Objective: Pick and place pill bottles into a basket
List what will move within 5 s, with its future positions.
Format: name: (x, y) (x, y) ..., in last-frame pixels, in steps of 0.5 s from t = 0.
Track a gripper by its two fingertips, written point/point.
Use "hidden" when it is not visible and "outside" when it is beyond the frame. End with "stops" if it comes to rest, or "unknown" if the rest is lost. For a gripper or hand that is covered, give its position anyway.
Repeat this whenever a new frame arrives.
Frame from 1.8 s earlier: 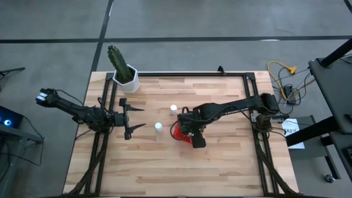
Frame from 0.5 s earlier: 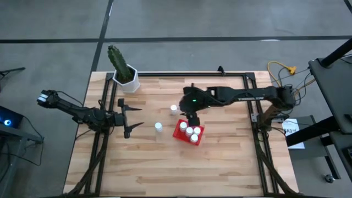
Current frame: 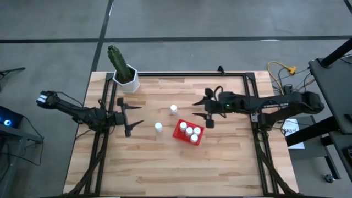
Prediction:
robot's left gripper: (141, 108)/(144, 119) (142, 105)/(145, 116) (148, 103)/(150, 114) (159, 102)/(160, 114) (172, 100)/(170, 110) (177, 100)/(175, 109) (177, 98)/(174, 107) (175, 99)/(173, 108) (175, 102)/(172, 111) stops
robot's right gripper: (192, 113)/(192, 106) (200, 114)/(201, 107) (205, 113)/(205, 111) (205, 113)/(205, 113) (206, 114)/(206, 114) stops

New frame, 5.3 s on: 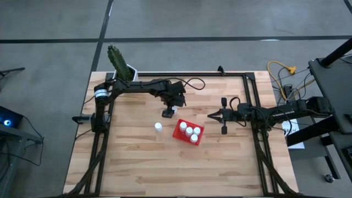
white pill bottle: (174, 110) (174, 110) (174, 110) (174, 110) (173, 108) (178, 108) (183, 131) (184, 134) stops
robot's left gripper: (176, 103)/(174, 112) (177, 103)/(175, 112) (176, 104)/(174, 113) (176, 105)/(174, 112) (174, 106)/(173, 110) (179, 107)/(177, 111) (186, 127)/(183, 131) (189, 131)/(186, 135) stops

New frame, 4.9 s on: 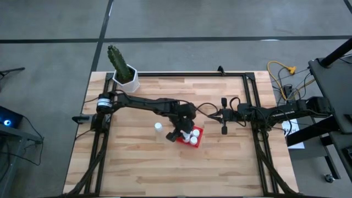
robot's left gripper: (189, 134)/(186, 138) (189, 133)/(186, 137) (190, 134)/(186, 138) (189, 134)/(186, 138) (191, 134)/(188, 138) (190, 135)/(187, 139) (190, 135)/(186, 139) (190, 135)/(186, 140) (191, 135)/(185, 141) (192, 132)/(186, 139) (176, 119)/(172, 127)

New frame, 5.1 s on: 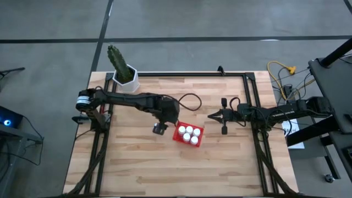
robot's left gripper: (172, 117)/(169, 126) (165, 116)/(162, 125) (161, 121)/(158, 129) (160, 122)/(158, 130) (161, 123)/(159, 131) (161, 123)/(158, 131) (161, 121)/(159, 129) (161, 122)/(159, 130) (161, 122)/(159, 130) stops

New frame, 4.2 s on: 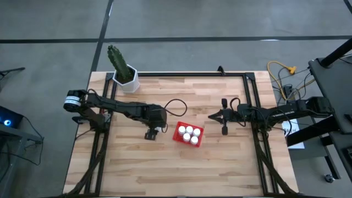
white pill bottle: (158, 128) (162, 129) (166, 129) (171, 130) (175, 134) (177, 135) (178, 136) stops
robot's left gripper: (161, 123)/(159, 131) (160, 125)/(159, 129) (164, 124)/(163, 128) (171, 126)/(169, 131) (177, 130)/(174, 134) (178, 131)/(175, 135) (179, 131)/(176, 136) (179, 133)/(177, 137) (178, 134)/(176, 138) (179, 132)/(175, 139) (183, 130)/(179, 138)

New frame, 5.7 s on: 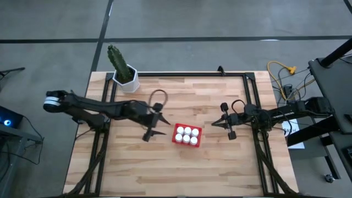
robot's left gripper: (171, 125)/(167, 133) (153, 119)/(151, 127) (145, 117)/(144, 126) (141, 117)/(139, 126) (138, 115)/(137, 124) (139, 116)/(138, 124) (139, 116)/(138, 124) (139, 116)/(138, 124) (139, 116)/(139, 124) (139, 120)/(139, 120) (139, 120)/(139, 120)
robot's right gripper: (211, 124)/(211, 124) (211, 121)/(211, 121) (212, 118)/(212, 118) (214, 116)/(214, 116) (215, 117)/(215, 117) (218, 114)/(218, 114) (224, 113)/(224, 113) (224, 115)/(224, 115) (224, 122)/(224, 122) stops

